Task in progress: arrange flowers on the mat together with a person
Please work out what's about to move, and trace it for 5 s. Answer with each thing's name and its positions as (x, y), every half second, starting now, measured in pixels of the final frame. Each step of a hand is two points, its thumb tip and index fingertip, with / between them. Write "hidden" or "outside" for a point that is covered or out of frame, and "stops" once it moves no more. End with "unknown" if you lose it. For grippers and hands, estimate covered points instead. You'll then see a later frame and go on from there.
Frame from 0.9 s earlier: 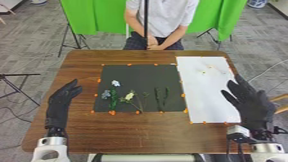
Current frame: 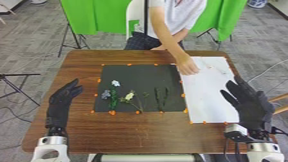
white flower: (203, 72) (175, 82) (147, 92) (141, 94) stops
right robot hand: (220, 90)/(228, 82) (220, 90)/(227, 82) (220, 90)/(227, 82) (223, 89)/(229, 81) (237, 74)/(235, 64) (217, 74)/(224, 62) (215, 74)/(224, 62) (219, 75)/(225, 67) (224, 70)/(225, 66) (219, 65)/(217, 61) (197, 71)/(195, 67)
human hand on the left: (194, 70)/(199, 72) (189, 57)/(191, 61) (183, 45)/(182, 50) (160, 43)/(159, 47) (154, 42)/(152, 46) (156, 43)/(153, 47) stops
human hand on the right: (155, 48)/(151, 50) (155, 48)/(151, 50) (155, 48)/(151, 50) (152, 46)/(148, 48) (151, 43)/(148, 47) (151, 45)/(148, 48) stops

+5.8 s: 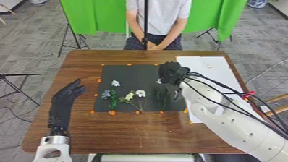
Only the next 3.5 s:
pale blue flower: (161, 81) (160, 85) (161, 91) stops
pale pink flower: (210, 67) (210, 67) (210, 67) hidden (208, 69) (194, 79) (181, 88) (171, 96)
right robot hand: (161, 82)/(160, 77) (160, 87)/(159, 81) (163, 80)/(161, 73) (183, 53)/(185, 45) (236, 25)/(242, 13) (228, 47)/(235, 37) (221, 68)/(228, 60) (216, 86)/(222, 79)
human hand on the left: (155, 45)/(153, 48) (155, 45)/(153, 48) (155, 45)/(153, 48) (155, 44)/(153, 48) (156, 47)/(154, 51) (163, 62)/(163, 66) (170, 77)/(172, 80) (176, 89)/(180, 92)

